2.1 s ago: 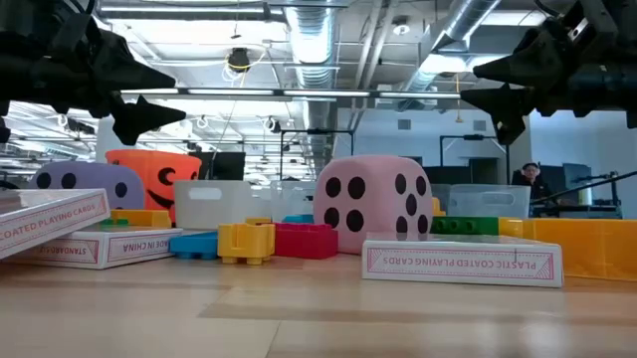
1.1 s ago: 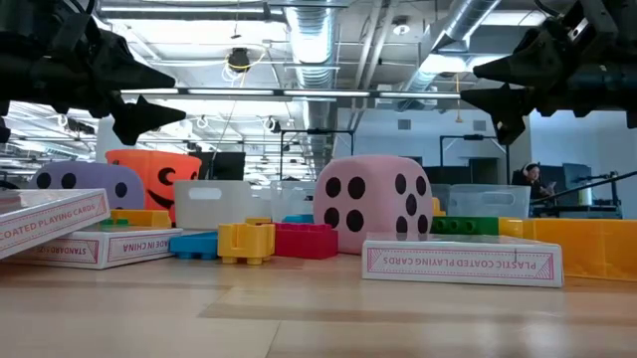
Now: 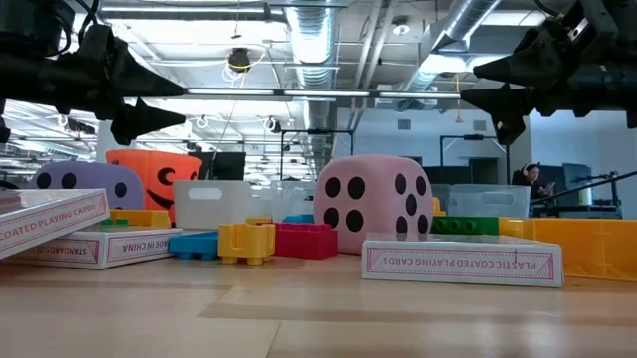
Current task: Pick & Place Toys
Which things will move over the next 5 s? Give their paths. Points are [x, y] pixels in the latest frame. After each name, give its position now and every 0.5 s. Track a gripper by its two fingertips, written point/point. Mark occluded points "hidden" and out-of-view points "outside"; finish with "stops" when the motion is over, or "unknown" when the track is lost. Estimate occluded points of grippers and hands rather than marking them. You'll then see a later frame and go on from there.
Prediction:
robot's left gripper: [185, 121]/[184, 96] [185, 121]/[184, 95] [185, 121]/[184, 95] [185, 120]/[184, 95] [185, 121]/[184, 95] [185, 121]/[184, 95] [185, 121]/[184, 95] [185, 120]/[184, 95] [188, 93]/[185, 63] [188, 93]/[186, 63] [191, 106]/[190, 79]
robot's right gripper: [470, 73]/[458, 95] [470, 73]/[458, 95] [470, 73]/[458, 95] [470, 73]/[459, 95] [470, 73]/[458, 95] [470, 73]/[458, 95] [471, 71]/[459, 96] [464, 78]/[455, 100] [454, 92]/[450, 113] [424, 124]/[426, 129] [423, 154]/[422, 150]

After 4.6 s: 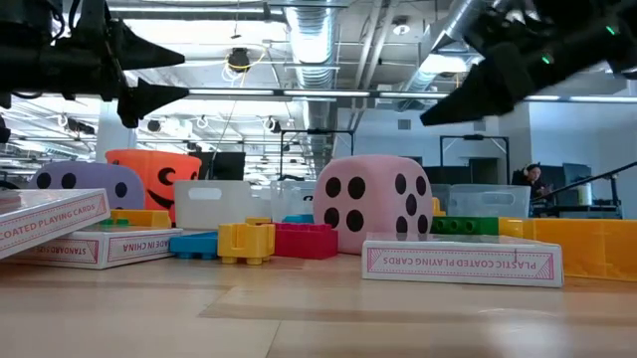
robot's left gripper: [189, 94]/[186, 65] [192, 111]/[191, 84] [193, 118]/[193, 92] [196, 94]/[193, 73] [195, 78]/[193, 63] [196, 82]/[194, 68] [198, 89]/[196, 76] [200, 96]/[199, 85] stops
robot's right gripper: [419, 123]/[420, 124] [415, 163]/[419, 161] [391, 193]/[415, 192] [403, 185]/[436, 185] [424, 167]/[464, 161] [418, 146]/[459, 151] [427, 196]/[471, 186] [453, 207]/[502, 212] [458, 216]/[500, 235] [459, 222]/[497, 239] [470, 227]/[505, 239]

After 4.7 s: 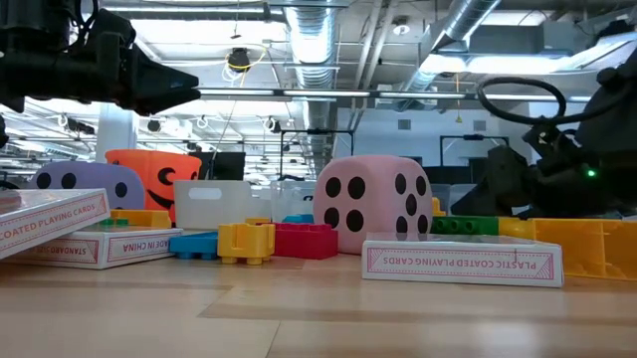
yellow square block: [428, 212] [428, 212] [428, 212] [428, 212] [428, 212] [426, 212] [425, 213] [423, 215] [422, 215] hidden [399, 162]
yellow rounded block: [511, 231] [508, 231] [502, 230] [486, 229] [491, 230] stops
large pink die: [373, 204] [373, 204] [370, 204] [358, 204] stops
green block: [465, 230] [465, 230] [461, 230] [444, 229] stops
robot's left gripper: [200, 95]/[199, 84] [200, 95]/[199, 84] [200, 101]/[198, 90] [200, 101]/[198, 90] [199, 110]/[197, 99] [198, 113]/[197, 103] stops
robot's right gripper: [463, 224]/[501, 239] [464, 240]/[497, 244] [450, 238]/[485, 241] [434, 242]/[469, 240] [426, 240]/[466, 239] [415, 239]/[454, 238] [401, 234]/[439, 239] [386, 224]/[427, 233] [391, 230]/[428, 239] [388, 224]/[413, 232] [388, 185]/[401, 191]

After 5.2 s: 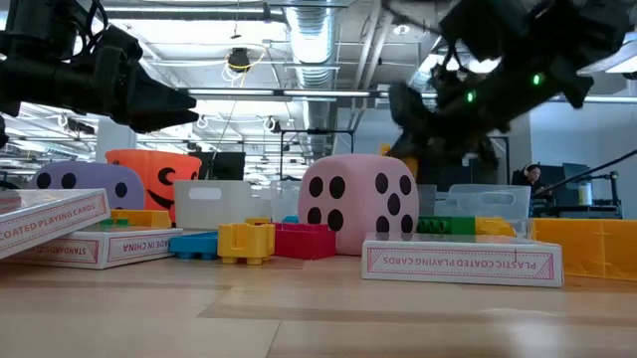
yellow square block: [399, 162] [428, 131] [477, 198] [484, 222] stops
yellow rounded block: [492, 230] [492, 230] [492, 230] [492, 230] [492, 230] [494, 230] [495, 230] [495, 230] [497, 230] [506, 231] [508, 230]
green block: [445, 230] [445, 230] [445, 230] [445, 230] [445, 230] [444, 230] [444, 230] [440, 230] [432, 230] stops
robot's left gripper: [198, 118]/[196, 106] [198, 118]/[196, 105] [198, 118]/[197, 105] [198, 118]/[196, 105] [199, 112]/[197, 100] [196, 131]/[196, 112] [196, 135]/[197, 117] [196, 135]/[197, 117] [197, 138]/[198, 120] [197, 144]/[199, 128] [197, 144]/[199, 127]
robot's right gripper: [388, 156]/[401, 163] [430, 122]/[442, 125] [446, 141]/[479, 143] [422, 124]/[447, 144] [426, 163]/[460, 197] [409, 190]/[459, 206] [443, 194]/[503, 198] [460, 205]/[530, 210] [469, 253]/[535, 250] [487, 249]/[522, 244] [530, 233]/[580, 220]

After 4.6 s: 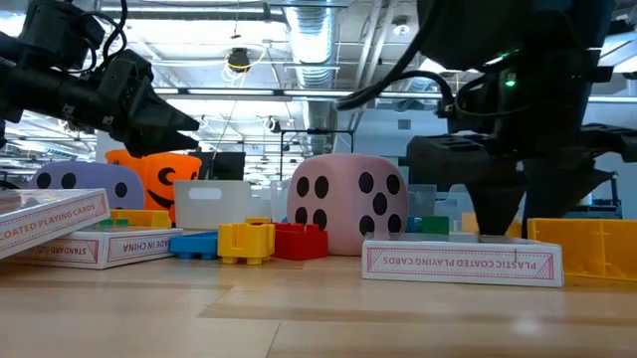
yellow rounded block: [508, 231] [509, 230] [509, 230] [506, 230] [503, 230] [508, 230] [509, 215] [521, 178] [477, 118] [470, 111] [464, 155]
robot's left gripper: [197, 144]/[199, 128] [197, 144]/[199, 127] [198, 143]/[199, 127] [198, 143]/[199, 126] [198, 144]/[199, 127] [198, 144]/[199, 127] [197, 144]/[199, 127] [198, 144]/[199, 127] [197, 145]/[198, 128] [190, 163]/[193, 146] [173, 190]/[179, 175]
robot's right gripper: [492, 248]/[527, 242] [555, 228]/[609, 213] [514, 226]/[566, 223] [471, 224]/[520, 223] [491, 238]/[540, 234] [487, 243]/[533, 237] [479, 231]/[504, 229] [497, 189]/[522, 184] [451, 111]/[472, 112] [459, 105]/[476, 101] [437, 154]/[451, 148]

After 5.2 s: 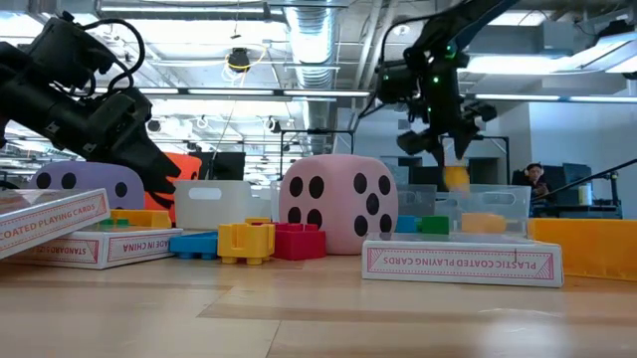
yellow rounded block: [456, 179] [450, 204] [445, 224] stops
long yellow block: [591, 249] [591, 249] [591, 249] [591, 249] [591, 249] [591, 249] [591, 249] [591, 249] [594, 250] [588, 250] [562, 248]
playing card box: [462, 260] [462, 260] [462, 260] [462, 260] [462, 260] [462, 260] [462, 260] [462, 260] [460, 260] [443, 260] [420, 258]
robot's left gripper: [173, 190]/[179, 175] [173, 190]/[179, 175] [173, 190]/[179, 175] [177, 185]/[183, 168] [179, 181]/[183, 166] [184, 173]/[187, 158] [192, 158]/[194, 142] [194, 152]/[196, 136] stops
robot's right gripper: [441, 168]/[456, 161] [434, 155]/[450, 147] [408, 90]/[432, 88] [424, 76]/[448, 89] [479, 70]/[487, 103] [530, 103]/[539, 131] [530, 109]/[548, 143] outside/[626, 226] [634, 275]/[614, 261] [613, 270]/[605, 262] [570, 265]/[575, 257]

